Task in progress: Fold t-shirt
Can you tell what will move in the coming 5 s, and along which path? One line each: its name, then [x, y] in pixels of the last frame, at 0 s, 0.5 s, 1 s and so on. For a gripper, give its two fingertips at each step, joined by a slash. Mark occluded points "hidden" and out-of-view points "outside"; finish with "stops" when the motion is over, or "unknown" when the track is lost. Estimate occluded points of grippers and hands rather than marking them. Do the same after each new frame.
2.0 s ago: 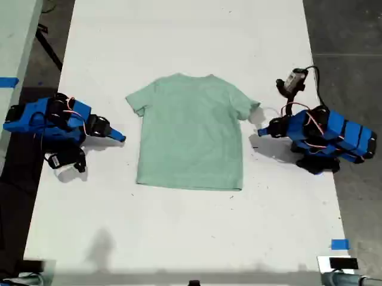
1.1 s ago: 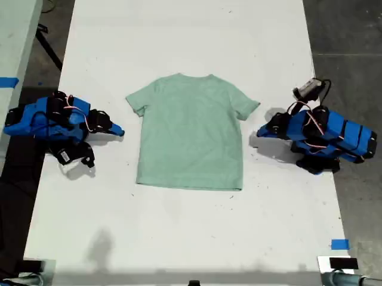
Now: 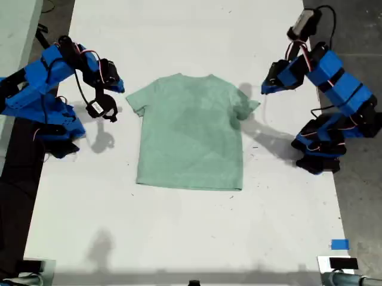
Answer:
mint green t-shirt: [192, 130] [192, 130] [192, 130] [191, 131] [191, 132] [191, 133] [190, 133] [190, 133] [188, 132] [178, 124] [176, 123]
robot's left gripper: [120, 90]/[120, 90] [122, 90]/[131, 89] [122, 91]/[131, 90] [122, 91]/[132, 90] [124, 91]/[133, 90] [124, 91]/[133, 90] [125, 93]/[135, 92] [134, 94]/[144, 93] [138, 95]/[145, 95] [134, 78]/[135, 78] [173, 83]/[173, 83]
robot's right gripper: [268, 90]/[266, 90] [269, 93]/[255, 89] [268, 103]/[254, 100] [263, 106]/[262, 106] [237, 85]/[237, 85] [201, 106]/[201, 106] [213, 94]/[198, 91] [223, 110]/[210, 108] [227, 112]/[216, 111] [233, 113]/[223, 111] [234, 114]/[225, 112]

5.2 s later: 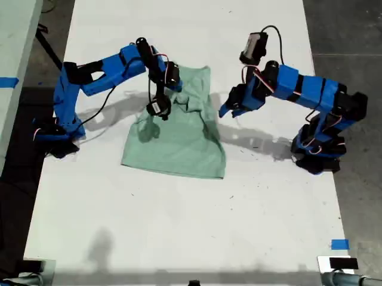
mint green t-shirt: [177, 125] [177, 125] [177, 125] [177, 125] [178, 125] [185, 124] [182, 123] [179, 123] stops
robot's left gripper: [178, 87]/[180, 88] [168, 69]/[180, 69] [142, 111]/[154, 115] [135, 125]/[146, 129] [135, 125]/[147, 130] [135, 127]/[146, 131] [134, 127]/[146, 132] [134, 128]/[145, 132] [133, 129]/[144, 132] [129, 143]/[141, 147] [132, 150]/[144, 153]
robot's right gripper: [234, 114]/[225, 112] [237, 119]/[228, 118] [241, 141]/[224, 143] [237, 145]/[220, 146] [232, 153]/[218, 155] [232, 152]/[230, 152] [220, 143]/[219, 143] [203, 150]/[202, 150] [204, 135]/[188, 136] [215, 137]/[200, 138] [218, 138]/[203, 139]

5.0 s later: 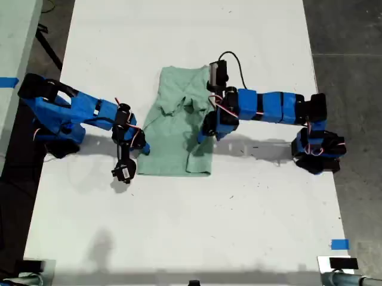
mint green t-shirt: [178, 123] [174, 123] [175, 125] [178, 125] [178, 125] [178, 125] [178, 125] [177, 132] [175, 138] [174, 145] [176, 128]
robot's left gripper: [132, 150]/[144, 153] [133, 146]/[134, 146] [148, 146]/[149, 146] [164, 149]/[179, 154] [144, 143]/[160, 148] [133, 164]/[149, 169] [142, 169]/[158, 174] [151, 169]/[155, 171] [153, 177]/[153, 178] [152, 189]/[153, 189] [164, 139]/[165, 139]
robot's right gripper: [218, 138]/[203, 139] [221, 139]/[207, 140] [221, 139]/[207, 140] [222, 140]/[208, 141] [228, 144]/[214, 145] [226, 166]/[209, 168] [212, 169]/[194, 170] [204, 172]/[201, 172] [207, 177]/[206, 177] [200, 184]/[199, 184] [190, 137]/[189, 137]

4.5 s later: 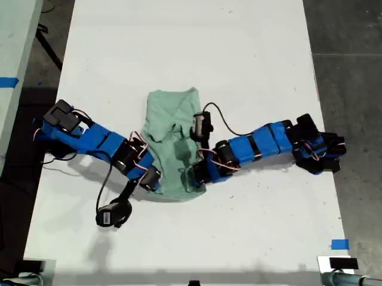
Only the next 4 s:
mint green t-shirt: [174, 145] [176, 128] [177, 112] [175, 100] [177, 93] stops
robot's left gripper: [152, 189]/[153, 189] [164, 139]/[165, 139] [161, 101]/[162, 101] [159, 77]/[160, 77] [151, 67]/[164, 64] [129, 58]/[144, 53] [118, 105]/[119, 105] [121, 130]/[122, 129] [119, 124]/[120, 123]
robot's right gripper: [200, 184]/[199, 184] [190, 137]/[189, 137] [191, 105]/[190, 105] [188, 80]/[188, 80] [199, 65]/[190, 62] [227, 61]/[220, 59] [257, 102]/[255, 102] [262, 137]/[262, 137] [261, 136]/[259, 137]

